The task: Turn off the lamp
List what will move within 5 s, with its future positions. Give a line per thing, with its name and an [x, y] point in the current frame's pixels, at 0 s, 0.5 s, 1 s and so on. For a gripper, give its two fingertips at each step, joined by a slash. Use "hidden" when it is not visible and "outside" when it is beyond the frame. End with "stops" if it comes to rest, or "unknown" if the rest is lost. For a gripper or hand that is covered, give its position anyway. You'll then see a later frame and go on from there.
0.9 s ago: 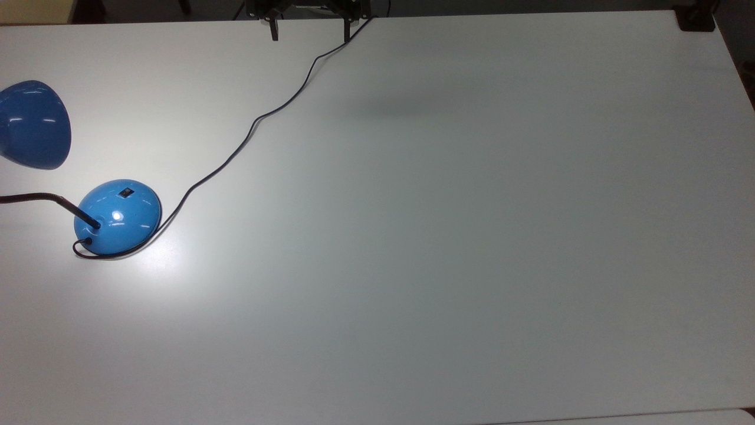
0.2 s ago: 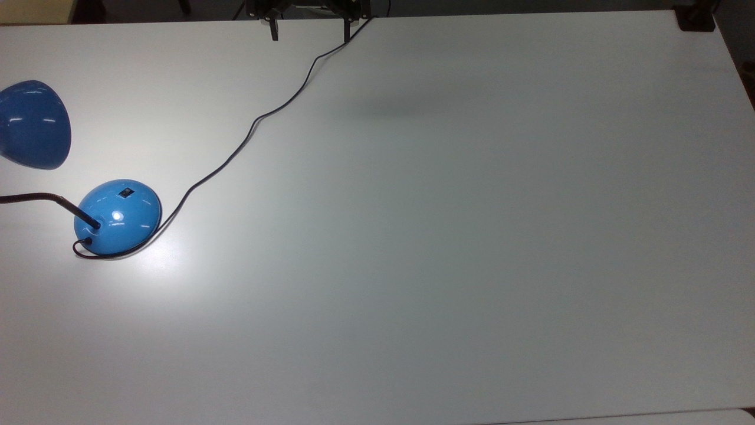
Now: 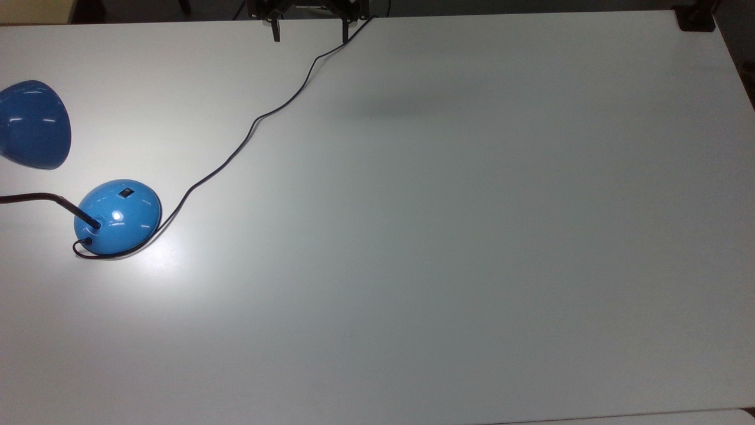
gripper: [280, 36]/[343, 37] [301, 43]/[323, 43] [312, 43]/[313, 43] [311, 43]/[311, 43] [233, 40]/[234, 40] [164, 87]/[165, 87] [160, 132]/[160, 132] [155, 160]/[156, 160] [142, 173]/[142, 173] [126, 180]/[127, 180] [123, 187]/[124, 187]

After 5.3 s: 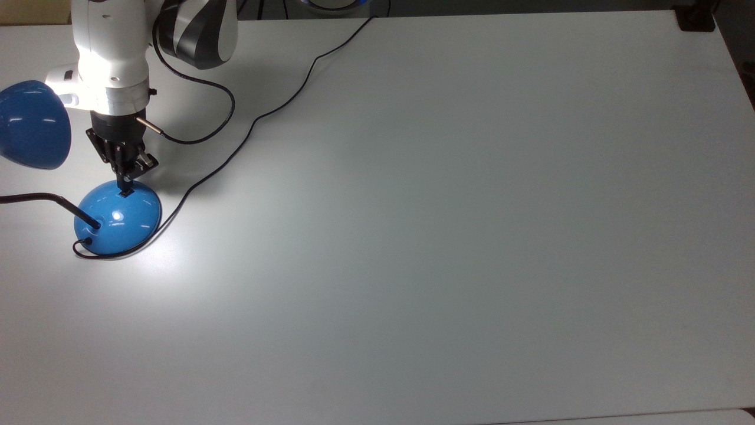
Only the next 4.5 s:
gripper: [125, 188]/[125, 188] [127, 188]/[127, 189] [141, 188]/[141, 188] [183, 162]/[184, 162] [256, 139]/[257, 139] [311, 88]/[312, 88] [317, 48]/[318, 48] [310, 45]/[317, 45] [281, 39]/[342, 40] [278, 37]/[343, 38]

